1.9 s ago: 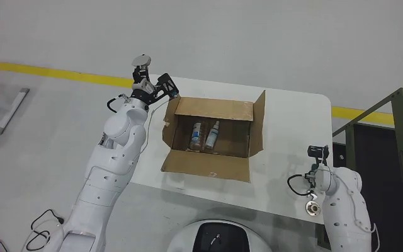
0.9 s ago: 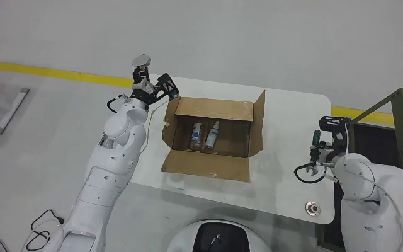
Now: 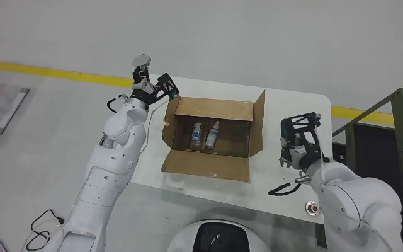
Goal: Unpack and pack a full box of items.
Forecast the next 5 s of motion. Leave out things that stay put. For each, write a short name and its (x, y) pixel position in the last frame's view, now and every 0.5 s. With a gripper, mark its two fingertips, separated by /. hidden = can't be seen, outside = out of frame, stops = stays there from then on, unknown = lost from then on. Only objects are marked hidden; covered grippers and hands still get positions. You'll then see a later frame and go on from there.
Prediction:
green-handled adjustable wrench: (285, 144) (267, 142) (248, 140) (230, 139) hidden hidden hidden (231, 141) stops
robot's right gripper: (283, 139)/(284, 139) (238, 129)/(239, 128) (227, 128)/(228, 127) (229, 136)/(230, 135) (225, 139)/(226, 139) (235, 139)/(235, 139) (222, 138)/(241, 135) (218, 126)/(244, 121) (263, 109)/(264, 109) (336, 161)/(336, 161) (336, 183)/(336, 183)

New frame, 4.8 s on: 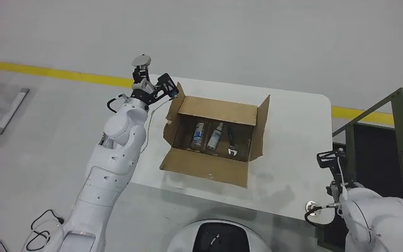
round metal flange: (313, 208) (313, 208) (313, 208) (313, 208) (313, 208) (313, 208) (313, 208) (313, 202) (313, 184) (306, 167) (281, 164)
robot's right gripper: (336, 183)/(336, 183) (343, 191)/(343, 191) (335, 214)/(345, 211) (313, 216)/(333, 212) (309, 212)/(326, 209) (307, 210)/(322, 207) (307, 211)/(322, 208) (309, 208)/(315, 207) (316, 182)/(323, 181) (298, 165)/(304, 162) (288, 167)/(293, 163)

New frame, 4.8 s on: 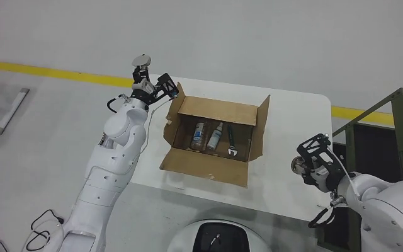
round metal flange: (300, 166) (254, 161) (235, 134) (229, 136) (224, 139) (220, 141) stops
robot's right gripper: (297, 167)/(303, 164) (250, 163)/(255, 159) (231, 135)/(237, 133) (222, 132)/(227, 130) (217, 136)/(222, 133) (218, 136)/(223, 135) (216, 137)/(225, 135) (203, 131)/(223, 125) (234, 114)/(234, 114) (249, 118)/(284, 115) (246, 126)/(283, 130)

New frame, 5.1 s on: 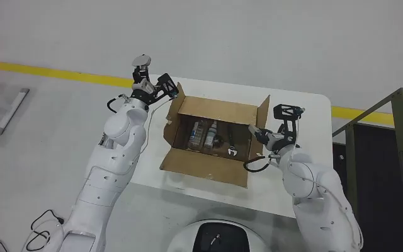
cardboard box: (214, 138) (218, 138) (224, 139) (234, 142) (234, 142) (234, 142) (234, 141) (234, 140) stops
green-handled adjustable wrench: (231, 141) (235, 140) (240, 141) (247, 144) hidden hidden hidden hidden hidden (247, 144) (247, 144)
round metal flange: (217, 142) (221, 141) (226, 142) (233, 145) stops
clear plastic water bottle: (198, 133) (200, 133) (203, 134) (208, 134) stops
white spray bottle: (211, 135) (214, 135) (219, 136) (227, 138) stops
robot's left gripper: (142, 54)/(163, 84) (142, 54)/(163, 84) (142, 54)/(163, 84) (142, 54)/(163, 84) (142, 54)/(163, 84) (142, 54)/(163, 84) (143, 55)/(163, 84) (155, 68)/(169, 99) (155, 68)/(169, 98) (161, 73)/(173, 104) (182, 92)/(183, 100)
robot's right gripper: (246, 126)/(281, 130) (263, 127)/(264, 127) (281, 126)/(281, 126) (270, 132)/(295, 136) (229, 141)/(264, 132) (224, 136)/(225, 136) (230, 117)/(230, 117) (233, 108)/(233, 108) (233, 109)/(233, 109) (249, 104)/(250, 104) (256, 99)/(257, 99)

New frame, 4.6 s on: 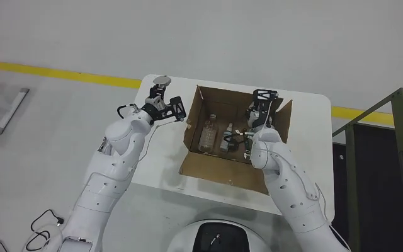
robot's left gripper: (165, 75)/(175, 105) (184, 98)/(184, 98) (188, 101)/(188, 101) (200, 108)/(200, 109) (208, 114)/(208, 114) (209, 119)/(209, 119) (211, 121)/(211, 122) (210, 120)/(210, 121) (211, 125)/(211, 125) (210, 126)/(210, 127) (209, 130)/(209, 130)
robot's right gripper: (252, 103)/(252, 103) (256, 98)/(256, 99) (256, 98)/(256, 98) (257, 98)/(257, 98) (261, 93)/(262, 93) (267, 84)/(276, 86) (308, 67)/(318, 72) (328, 95)/(329, 95) (299, 118)/(299, 119) (266, 118)/(266, 118) (257, 124)/(257, 124)

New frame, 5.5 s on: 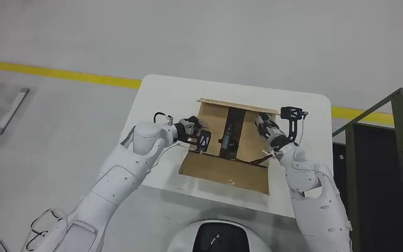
robot's left gripper: (206, 122)/(205, 126) (188, 93)/(186, 122) (183, 92)/(184, 121) (184, 96)/(186, 126) (177, 107)/(182, 136) (171, 121)/(175, 148) (176, 154)/(173, 177) (196, 147)/(194, 170) (206, 112)/(208, 139) (209, 106)/(208, 132) (199, 101)/(197, 127)
robot's right gripper: (256, 116)/(256, 116) (270, 94)/(270, 94) (252, 113)/(252, 113) (257, 103)/(257, 103) (258, 101)/(258, 101) (256, 103)/(257, 103) (258, 102)/(258, 102) (270, 102)/(270, 102) (289, 94)/(289, 94) (263, 111)/(264, 111) (253, 123)/(253, 123)

